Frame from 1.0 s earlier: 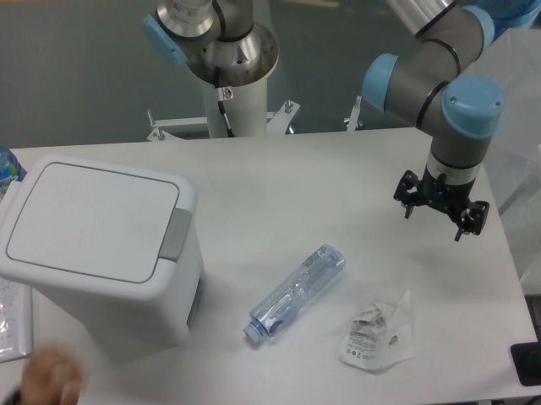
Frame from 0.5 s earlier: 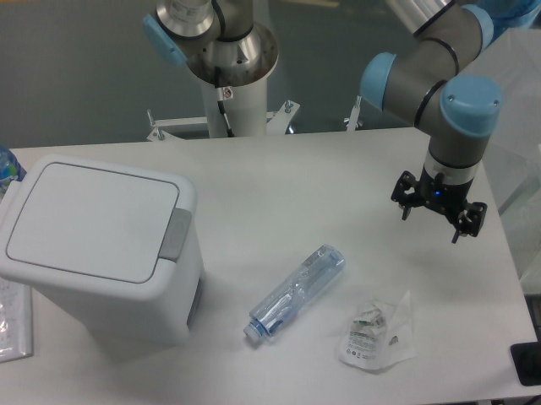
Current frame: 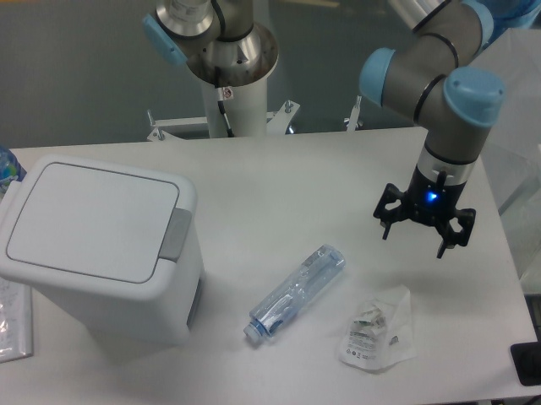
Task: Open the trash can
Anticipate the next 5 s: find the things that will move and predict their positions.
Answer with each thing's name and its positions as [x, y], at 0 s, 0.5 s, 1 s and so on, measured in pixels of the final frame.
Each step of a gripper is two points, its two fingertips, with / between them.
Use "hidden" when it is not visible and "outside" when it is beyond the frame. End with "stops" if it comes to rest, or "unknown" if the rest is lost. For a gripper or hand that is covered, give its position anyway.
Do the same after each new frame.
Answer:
white trash can lid: [93, 222] [93, 222] [93, 222] [93, 222] [93, 222] [93, 222] [93, 222] [75, 211] [43, 192] [22, 179] [22, 179]
gripper: [438, 255]/[388, 238] [407, 276]/[354, 265] [324, 284]/[270, 262] [266, 268]/[208, 239] [243, 267]/[189, 238] [236, 267]/[183, 239] [235, 269]/[182, 240] [235, 269]/[182, 241] [235, 269]/[182, 241] [262, 267]/[207, 240] [375, 263]/[323, 242]

